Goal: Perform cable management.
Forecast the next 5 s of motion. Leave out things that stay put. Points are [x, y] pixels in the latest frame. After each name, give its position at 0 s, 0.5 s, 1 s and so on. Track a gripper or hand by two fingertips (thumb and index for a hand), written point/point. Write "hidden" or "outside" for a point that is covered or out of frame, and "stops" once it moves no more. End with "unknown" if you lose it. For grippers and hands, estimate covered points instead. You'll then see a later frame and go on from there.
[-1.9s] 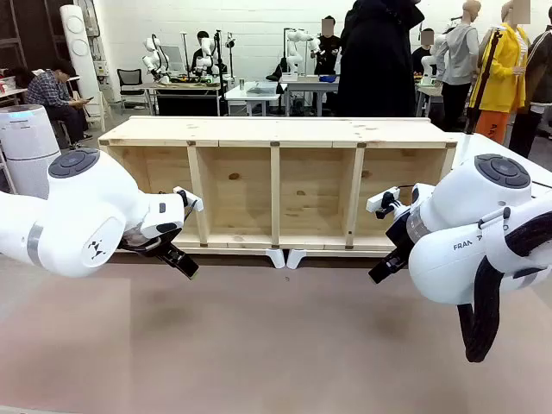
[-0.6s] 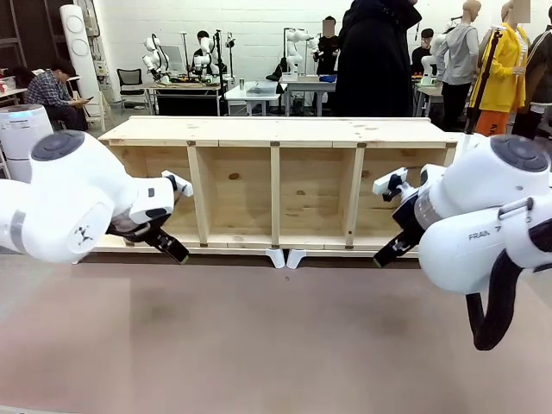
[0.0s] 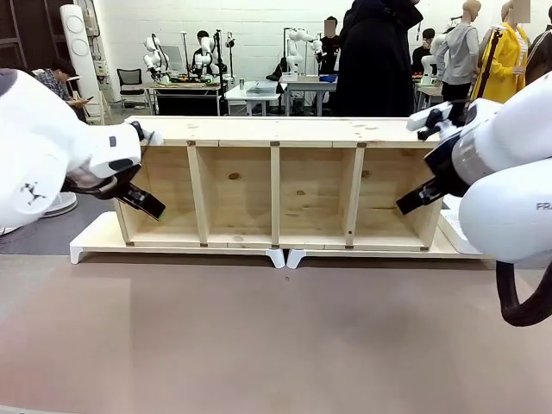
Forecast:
black power cable with plug: hidden [498, 185] [498, 185] [498, 185] [498, 185] [498, 185] [496, 185] [475, 139] [366, 99] [304, 93] hidden
hand on the left: outside outside outside outside outside [486, 176]/[491, 179] [487, 186]/[483, 191] [473, 86]/[476, 90] [311, 60]/[308, 66] [232, 81]/[226, 87] outside
hand on the right: outside outside outside outside outside outside [499, 174]/[504, 179] [472, 123]/[468, 129] [404, 103]/[405, 109] [361, 99]/[362, 103] [338, 112]/[339, 116]
robot's left gripper: [162, 217]/[131, 200] [131, 196]/[96, 184] [111, 168]/[73, 157] [112, 165]/[75, 153] stops
robot's right gripper: [437, 191]/[401, 209] [466, 166]/[423, 180] [478, 173]/[432, 185] [486, 167]/[439, 178] stops

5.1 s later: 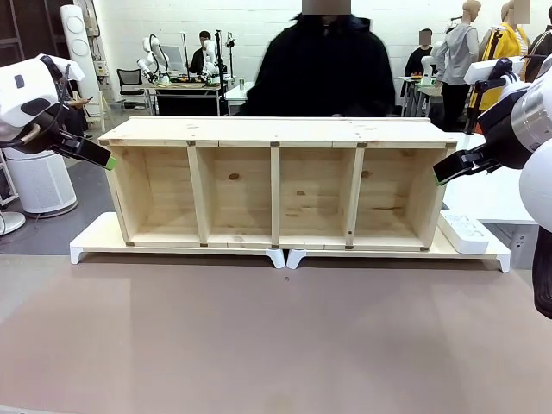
black power cable with plug: hidden hidden hidden hidden hidden [224, 265] [223, 282] [227, 298] stops
robot's right gripper: [486, 168]/[439, 179] [486, 168]/[439, 179] [486, 168]/[439, 179] [486, 168]/[439, 179] [486, 168]/[439, 179] [486, 168]/[439, 179] [486, 168]/[439, 179] [486, 168]/[439, 179] [486, 168]/[439, 179] [486, 168]/[439, 179] [445, 175]/[403, 189]

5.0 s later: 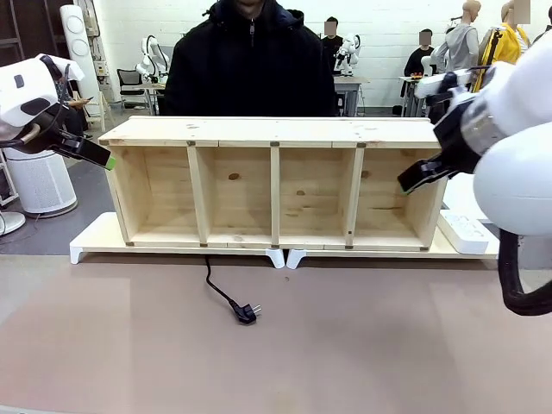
black power cable with plug: [230, 300] [230, 300] [230, 300] [230, 300] [230, 300] [230, 300] [230, 300] [231, 299] [235, 292] [237, 290] [239, 288]
robot's right gripper: [445, 175]/[403, 189] [381, 193]/[345, 209] [332, 208]/[300, 226] [290, 233]/[262, 250] [275, 251]/[247, 270] [261, 272]/[233, 293] [257, 284]/[229, 306] [256, 286]/[232, 306] [252, 293]/[242, 302] [249, 297]/[248, 298] [251, 296]/[247, 299]

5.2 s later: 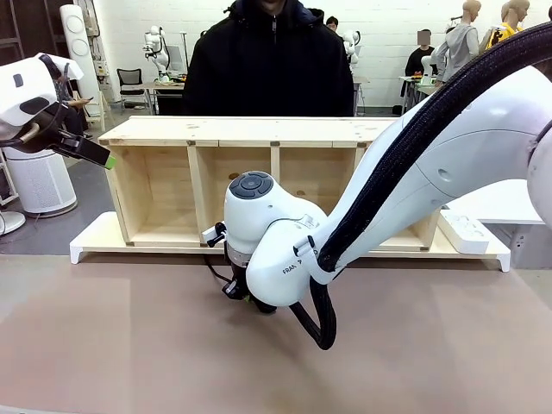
black power cable with plug: [240, 287] [240, 287] [240, 288] [247, 295] [258, 303] [271, 311] [263, 312] [259, 313] [282, 292] [310, 266] [348, 245]
robot's right gripper: [251, 296]/[247, 299] [251, 296]/[247, 299] [251, 296]/[247, 299] [256, 304]/[251, 307] [277, 321]/[272, 324] [301, 340]/[295, 342] [298, 346]/[292, 347] [298, 346]/[292, 348] [299, 331]/[293, 332] [329, 285]/[323, 285] [393, 252]/[386, 251]

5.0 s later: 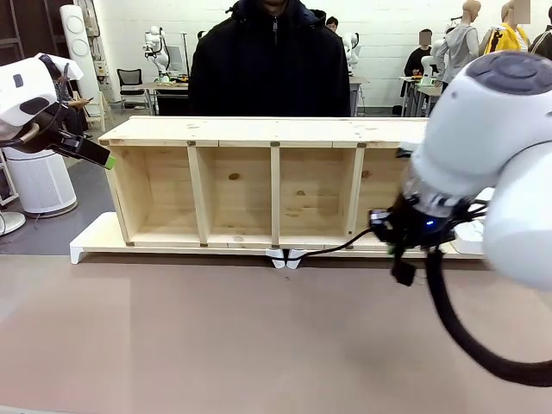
black power cable with plug: [348, 245] [390, 244] [407, 246] [407, 249] [414, 234] [424, 215] [419, 205] [415, 199] [412, 203] stops
robot's right gripper: [393, 252]/[386, 251] [461, 240]/[454, 240] [504, 243]/[497, 243] [499, 244]/[491, 244] [538, 225]/[530, 224] [547, 193]/[540, 194] [537, 173]/[530, 174] [520, 165]/[514, 166] [515, 164]/[509, 165] stops

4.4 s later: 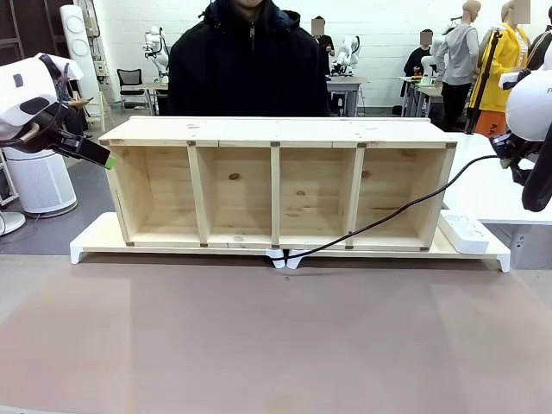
black power cable with plug: [410, 205] [410, 205] [410, 205] [410, 205] [410, 204] [411, 205] [412, 207] [412, 220] [413, 227] [413, 239] [419, 266]
hand on the right: outside outside outside outside [487, 154]/[478, 160] [484, 157]/[476, 163] [480, 164]/[476, 170] [475, 169]/[485, 175] [486, 174]/[504, 182] [507, 179]/[517, 188] [520, 174]/[524, 183]
robot's right gripper: [512, 164]/[506, 165] [513, 165]/[507, 165] [513, 165]/[507, 165] [513, 165]/[507, 165] [512, 164]/[506, 165] [523, 162]/[497, 165] [534, 158]/[491, 164] stops

